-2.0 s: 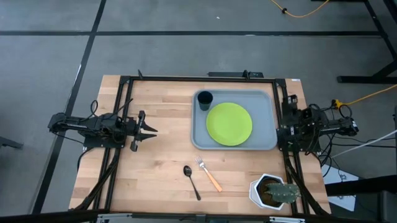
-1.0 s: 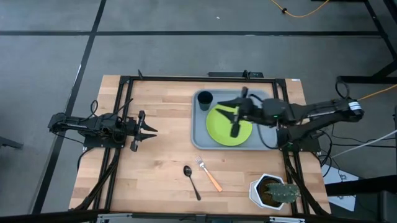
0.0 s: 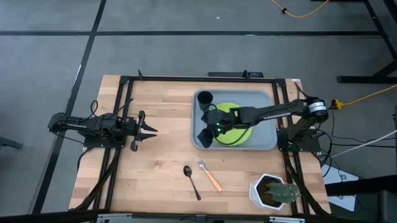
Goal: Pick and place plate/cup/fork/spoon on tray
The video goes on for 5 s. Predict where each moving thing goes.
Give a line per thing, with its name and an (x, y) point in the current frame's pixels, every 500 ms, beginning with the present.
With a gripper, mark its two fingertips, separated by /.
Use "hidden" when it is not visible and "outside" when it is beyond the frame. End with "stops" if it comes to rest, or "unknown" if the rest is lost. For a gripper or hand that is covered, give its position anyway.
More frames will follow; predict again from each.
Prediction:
fork with orange handle: (210, 175) (210, 175) (210, 175) (210, 175) (210, 175) (211, 174) (212, 172) (214, 172) (213, 166) (213, 147) (231, 127)
robot's right gripper: (197, 138)/(200, 135) (190, 152)/(192, 149) (195, 164)/(198, 160) (207, 166)/(210, 163) (205, 175)/(208, 171) (209, 178)/(212, 174) (213, 175)/(216, 171) (215, 172)/(216, 171) (209, 173)/(210, 172) (214, 149)/(215, 148) (224, 125)/(225, 124)

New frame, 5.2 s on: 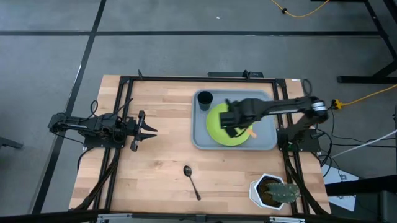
fork with orange handle: (243, 122) (256, 125) (263, 124) (265, 122) (263, 121) (262, 121) (261, 122) (261, 121) (263, 121) stops
robot's right gripper: (242, 122)/(243, 121) (257, 129)/(258, 129) (262, 126)/(265, 126) (264, 124)/(266, 124) (261, 123)/(264, 123) (261, 124)/(264, 123) (259, 123)/(262, 123) (259, 125)/(262, 124) (262, 123)/(264, 123) stops

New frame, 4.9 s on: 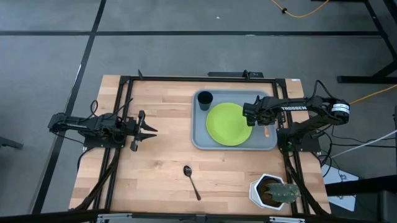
robot's right gripper: (264, 123)/(267, 122) (262, 122)/(265, 122) (262, 122)/(265, 122) (262, 122)/(267, 121) (260, 122)/(265, 122) (257, 129)/(262, 128) (257, 131)/(261, 131) (258, 133)/(262, 133) (260, 133)/(263, 132) (244, 118)/(248, 118) (213, 128)/(216, 128)

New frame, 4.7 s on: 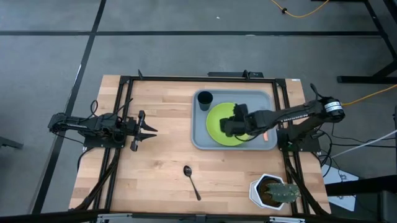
black spoon: (192, 182) (192, 182) (192, 182) (192, 182) (192, 182) (192, 182) (192, 182) (192, 182) (193, 182) (196, 180) (201, 174)
robot's right gripper: (230, 119)/(234, 118) (202, 137)/(204, 136) (185, 158)/(188, 156) (185, 182)/(188, 180) (190, 186)/(193, 185) (192, 188)/(196, 187) (192, 187)/(195, 186) (194, 187)/(197, 185) (195, 186)/(198, 184) (200, 183)/(200, 183) (202, 176)/(202, 176)

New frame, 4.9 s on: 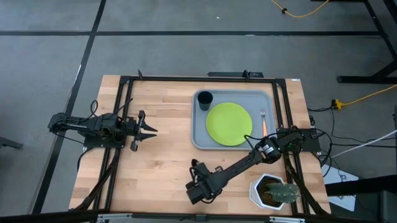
black spoon: (200, 176) (204, 167) (211, 157) (230, 144) (251, 133) (251, 124) hidden hidden hidden hidden (256, 119)
robot's right gripper: (202, 178)/(202, 178) (207, 169)/(207, 169) (209, 158)/(209, 158) (230, 144)/(230, 144) (251, 134)/(252, 134) (258, 129)/(258, 129) (254, 126)/(255, 126) (253, 125)/(254, 125) (251, 126)/(252, 126) (259, 125)/(259, 125) (256, 117)/(256, 117)

